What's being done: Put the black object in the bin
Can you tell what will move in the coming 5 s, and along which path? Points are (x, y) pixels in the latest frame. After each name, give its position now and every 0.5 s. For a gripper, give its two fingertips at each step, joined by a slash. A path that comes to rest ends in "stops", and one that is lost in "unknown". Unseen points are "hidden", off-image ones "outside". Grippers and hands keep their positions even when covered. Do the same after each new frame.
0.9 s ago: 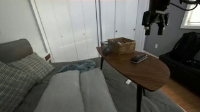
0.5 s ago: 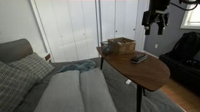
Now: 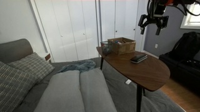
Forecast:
black case: (139, 58) (139, 58) (139, 58) (139, 58) (139, 59) (139, 59) (138, 54) (137, 46) (135, 38) (124, 33) (113, 32)
gripper: (157, 35)/(143, 35) (153, 48)/(139, 47) (153, 56)/(140, 54) (151, 55)/(139, 54) (148, 56)/(137, 54) (148, 58)/(136, 56) (145, 60)/(137, 58) (141, 48)/(133, 47) (139, 37)/(131, 36) (129, 29)/(121, 29) (116, 27)/(109, 28)

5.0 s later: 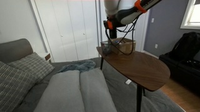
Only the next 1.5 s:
black case: (113, 32) (111, 33) (106, 38) (106, 44)
gripper: (116, 27)/(109, 28) (114, 27)/(107, 27) (109, 32)/(103, 32) (109, 33)/(102, 34)

